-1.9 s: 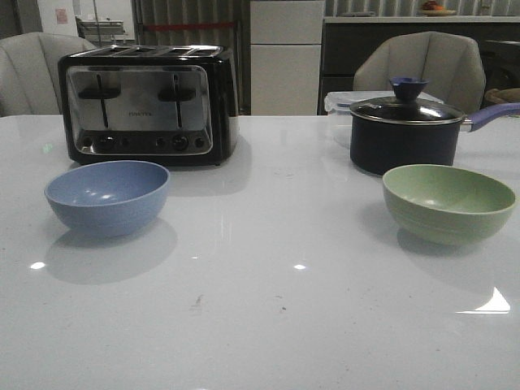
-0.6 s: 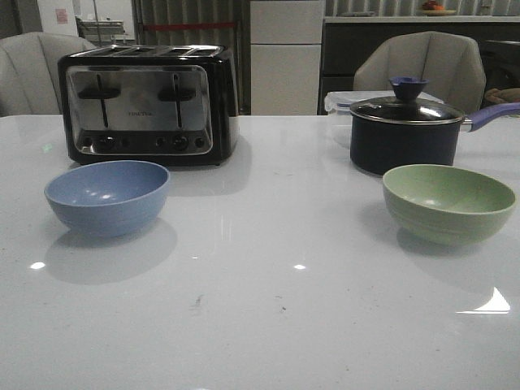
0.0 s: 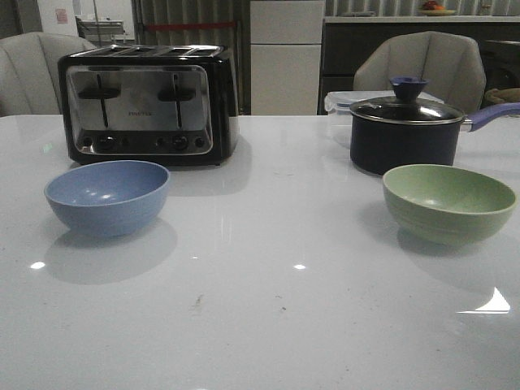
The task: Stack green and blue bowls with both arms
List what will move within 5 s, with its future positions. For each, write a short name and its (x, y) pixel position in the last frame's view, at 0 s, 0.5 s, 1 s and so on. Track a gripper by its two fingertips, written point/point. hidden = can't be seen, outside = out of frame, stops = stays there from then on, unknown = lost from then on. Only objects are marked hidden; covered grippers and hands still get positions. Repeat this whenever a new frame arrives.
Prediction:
green bowl: (449, 204) (449, 204) (446, 200) (443, 196) (369, 208) (269, 248) (253, 265) stops
robot's left gripper: outside outside outside outside outside outside outside outside outside (10, 176)/(58, 179) (55, 204)/(87, 206)
robot's right gripper: outside outside (502, 169)/outside (473, 216)/(509, 214) (420, 151)/(436, 149) (306, 260)/(323, 257) (308, 202)/(347, 189) (481, 161)/(518, 138) outside stops

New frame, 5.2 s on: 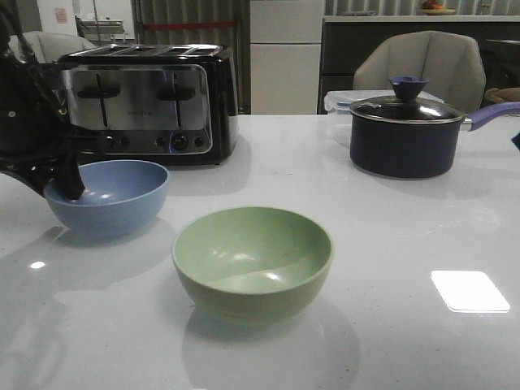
blue bowl: (107, 198) (136, 159) (189, 162) (251, 216) (261, 237) (259, 241) stops
robot's left gripper: (64, 202)/(81, 203) (51, 158)/(62, 159) (162, 147)/(173, 148) (210, 199)/(220, 201) (211, 222)/(227, 227) (186, 165)/(218, 174) (51, 86)/(84, 98) outside outside outside outside

